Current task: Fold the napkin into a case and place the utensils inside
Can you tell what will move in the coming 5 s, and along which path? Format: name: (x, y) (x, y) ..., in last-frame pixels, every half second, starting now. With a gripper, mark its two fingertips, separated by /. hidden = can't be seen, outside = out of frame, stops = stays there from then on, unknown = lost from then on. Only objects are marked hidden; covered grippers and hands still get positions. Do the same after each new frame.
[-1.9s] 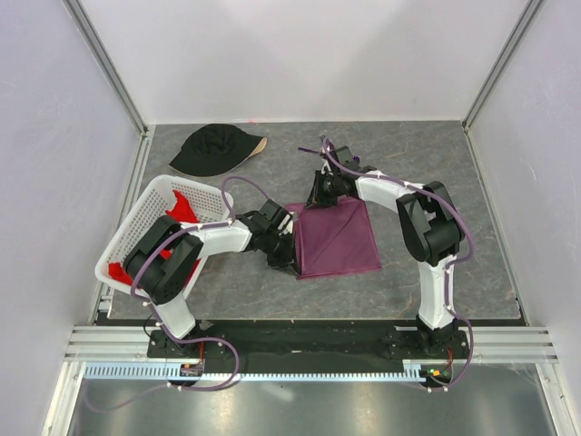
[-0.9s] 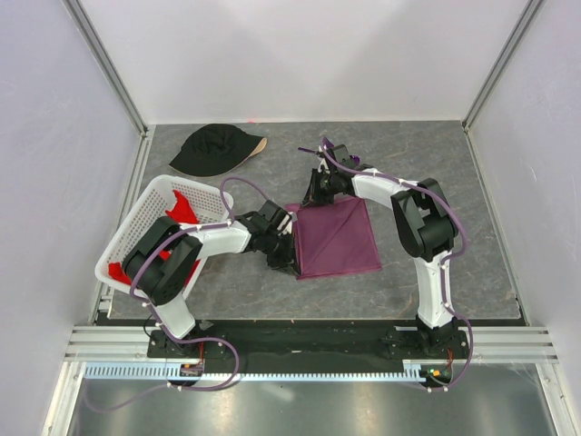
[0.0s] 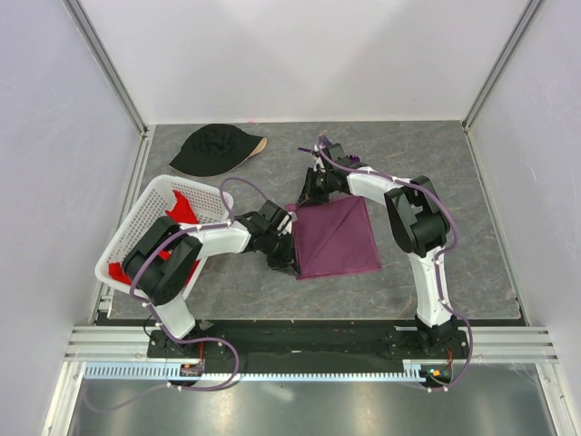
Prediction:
robot's left gripper: (300, 274)/(300, 274) (291, 268)/(294, 267) (295, 232)/(302, 230) (292, 208)/(299, 208) (293, 212)/(298, 212) (294, 210)/(296, 210) (296, 207)/(298, 207) (296, 205)/(300, 205) (299, 204)/(299, 204) (296, 199)/(296, 199) (293, 202)/(293, 202)
robot's right gripper: (298, 204)/(298, 204) (297, 202)/(299, 202) (319, 186)/(326, 188) (335, 240)/(335, 240) (336, 251)/(336, 251) (335, 253)/(335, 253) (336, 255)/(336, 255) (335, 255)/(335, 255) (334, 256)/(334, 256) (335, 255)/(335, 255) (336, 242)/(336, 242)

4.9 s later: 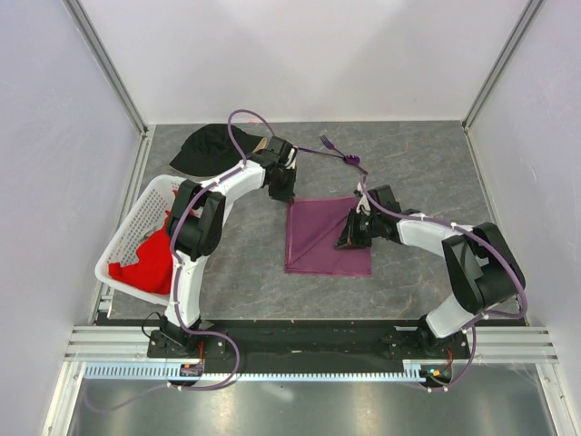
robot's left gripper: (293, 202)/(293, 202) (290, 204)/(290, 204) (290, 204)/(290, 204) (283, 197)/(291, 196) (301, 241)/(304, 241) (301, 245)/(303, 245) (299, 252)/(301, 252) (294, 260)/(296, 260) (294, 261)/(296, 261) (293, 264)/(294, 264) (295, 256)/(298, 255)
robot's right gripper: (336, 246)/(336, 246) (348, 194)/(348, 194) (350, 200)/(350, 200) (350, 195)/(350, 195) (347, 198)/(347, 198) (349, 200)/(349, 200) (351, 205)/(351, 205) (353, 204)/(353, 204) (350, 191)/(350, 191) (356, 194)/(356, 195) (357, 193)/(357, 193)

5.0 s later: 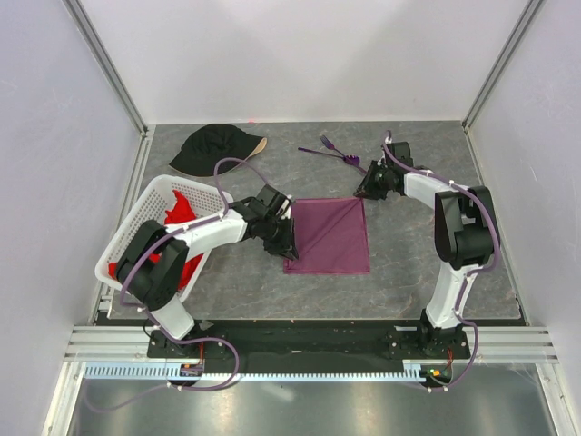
purple cloth napkin: (326, 235) (326, 235) (326, 235) (329, 236) (332, 236) (336, 237) (340, 237) (340, 237) (341, 237) (343, 238) (344, 242)
robot's left gripper: (294, 257)/(297, 257) (294, 258)/(297, 258) (291, 260)/(298, 260) (279, 228)/(292, 225) (280, 224)/(293, 220) (286, 219)/(299, 215) (290, 217)/(301, 215) (290, 216)/(298, 215) (298, 215)/(298, 215) stops
robot's right gripper: (357, 194)/(357, 194) (354, 202)/(356, 203) (343, 237)/(346, 237) (353, 250)/(356, 251) (363, 241)/(371, 242) (346, 235)/(357, 234) (343, 237)/(355, 236) (334, 241)/(345, 239) (309, 265)/(320, 260) (306, 270)/(315, 265) (303, 271)/(307, 268)

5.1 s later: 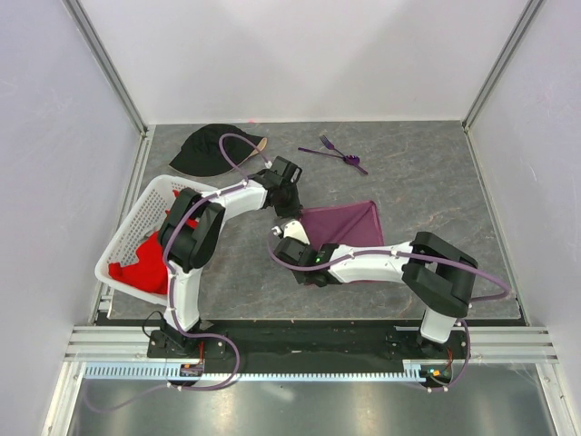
purple cloth napkin: (344, 243) (343, 243) (317, 243) (307, 248) (297, 254) (286, 259) stops
robot's left gripper: (301, 216)/(301, 216) (299, 220)/(299, 220) (282, 210)/(282, 210) (243, 183)/(243, 183) (289, 210)/(289, 210) (316, 218)/(321, 217) (318, 206)/(334, 203) (316, 276)/(327, 278) (319, 295)/(329, 298) (324, 294)/(328, 295) (324, 294)/(325, 295)
robot's right gripper: (304, 269)/(305, 269) (309, 270)/(309, 270) (290, 269)/(290, 269) (225, 259)/(225, 259) (289, 278)/(289, 278) (321, 285)/(321, 285) (332, 275)/(347, 276) (337, 266)/(342, 267) (335, 284)/(338, 285) (331, 291)/(335, 292) (330, 295)/(334, 295)

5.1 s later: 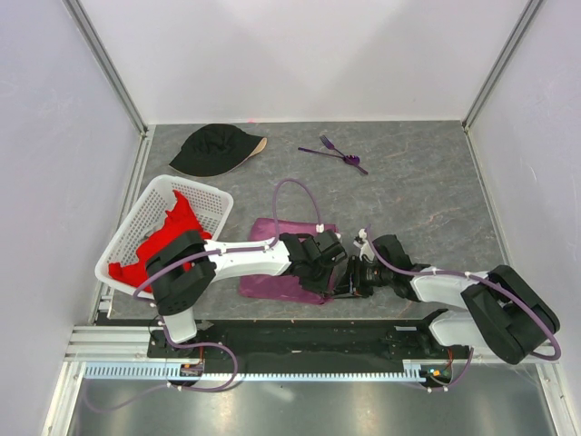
robot's left gripper: (324, 295)/(324, 295) (329, 294)/(329, 294) (332, 297)/(333, 297) (321, 286)/(324, 286) (298, 273)/(300, 273) (284, 264)/(286, 264) (277, 270)/(278, 270) (269, 279)/(269, 279) (265, 286)/(265, 286) (267, 249)/(267, 249) (260, 227)/(260, 227)
robot's right gripper: (330, 295)/(333, 296) (330, 300)/(330, 300) (333, 298)/(335, 299) (333, 292)/(343, 293) (323, 300)/(329, 300) (333, 293)/(336, 294) (338, 246)/(351, 248) (330, 222)/(339, 224) (334, 219)/(334, 219) (333, 223)/(346, 225) (329, 264)/(343, 264)

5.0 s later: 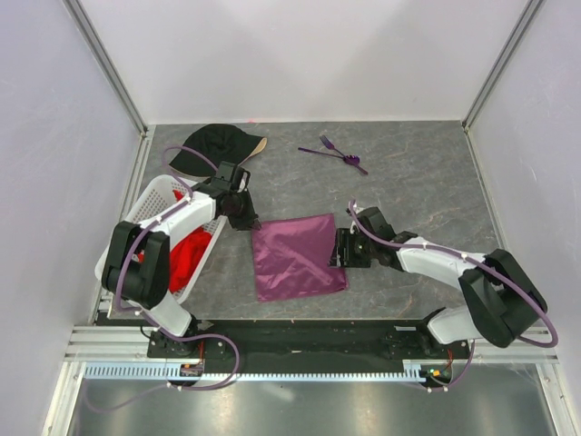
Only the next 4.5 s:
robot's left gripper: (260, 227)/(260, 227) (273, 220)/(276, 219) (266, 230)/(272, 228) (231, 222)/(241, 219) (214, 228)/(225, 224) (223, 231)/(231, 228) (223, 229)/(230, 227) (236, 233)/(243, 230) (249, 242)/(258, 237) (256, 244)/(265, 238)
robot's right gripper: (329, 264)/(343, 264) (353, 270)/(353, 270) (351, 260)/(375, 261) (265, 276)/(288, 267) (264, 289)/(274, 284) (271, 298)/(281, 294) (272, 297)/(278, 294) (275, 295)/(275, 295) (286, 290)/(286, 290) (287, 287)/(287, 287)

